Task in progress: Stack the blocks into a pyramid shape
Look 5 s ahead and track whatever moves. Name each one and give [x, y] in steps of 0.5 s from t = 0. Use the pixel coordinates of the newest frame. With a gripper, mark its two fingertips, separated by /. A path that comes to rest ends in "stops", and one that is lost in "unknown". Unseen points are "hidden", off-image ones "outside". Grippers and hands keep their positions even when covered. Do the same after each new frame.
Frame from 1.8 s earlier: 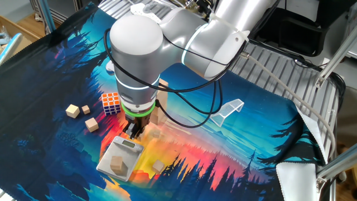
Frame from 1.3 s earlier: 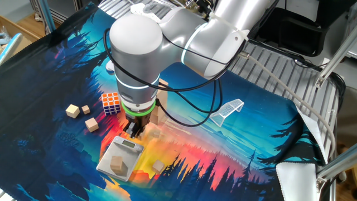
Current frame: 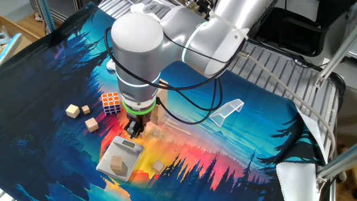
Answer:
gripper: [139, 133]/[142, 127] [138, 138]/[145, 126] [137, 141]/[145, 126] [129, 151]/[133, 140] [122, 160]/[126, 148] [114, 170]/[120, 151] [115, 171]/[121, 152] [115, 170]/[120, 152] [118, 167]/[122, 150] [117, 161]/[120, 150] [117, 142]/[119, 135]

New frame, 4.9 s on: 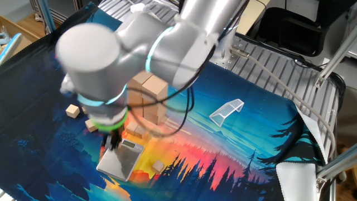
tan wooden cube: hidden hidden [119, 125] [119, 125] [120, 126] [121, 126] [121, 126] [121, 126] [122, 124] [123, 123] [125, 122]
gripper: [116, 147]/[118, 139] [117, 133]/[120, 126] [119, 126]/[122, 119] [118, 127]/[122, 121] [119, 129]/[123, 122] [119, 128]/[123, 122] [120, 128]/[123, 121] [119, 129]/[123, 123] [120, 127]/[124, 121] [121, 126]/[125, 120] [124, 124]/[128, 118]

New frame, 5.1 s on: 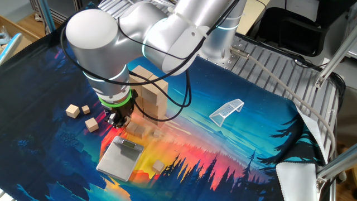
gripper: [124, 124]/[128, 118] [124, 124]/[129, 118] [125, 124]/[130, 118] [125, 125]/[130, 119] [125, 126]/[129, 120] [124, 127]/[129, 121] [124, 127]/[129, 121] [123, 128]/[130, 120] [121, 129]/[131, 115] [117, 127]/[126, 112] [110, 126]/[116, 115]

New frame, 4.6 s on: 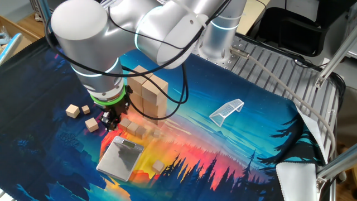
pale wooden cube: [91, 124] [91, 124] [91, 124] [91, 124] [91, 124] [91, 124] [92, 124] [94, 123] [101, 121] [109, 119] [117, 117]
gripper: [116, 126]/[124, 113] [105, 125]/[110, 115] [96, 124]/[101, 114] [87, 128]/[94, 116] [85, 128]/[95, 114] [85, 128]/[98, 115] [91, 126]/[100, 117] [93, 124]/[98, 118] [97, 125]/[103, 118] [109, 119]/[114, 113] [117, 119]/[122, 113]

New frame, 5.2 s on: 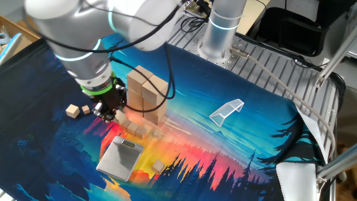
pale wooden cube: [119, 117] [123, 117] [126, 117] [126, 118] [127, 120] stops
gripper: [119, 118]/[124, 112] [121, 118]/[126, 112] [123, 119]/[128, 112] [124, 121]/[129, 115] [125, 122]/[130, 116] [125, 123]/[130, 117] stops

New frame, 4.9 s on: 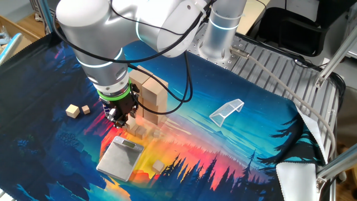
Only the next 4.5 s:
gripper: [127, 124]/[133, 118] [128, 124]/[133, 118] [127, 124]/[133, 118] [127, 124]/[132, 118] [126, 124]/[134, 114] [124, 126]/[134, 112] [120, 127]/[130, 113] [129, 129]/[135, 119] [134, 136]/[141, 125] [136, 136]/[142, 125]

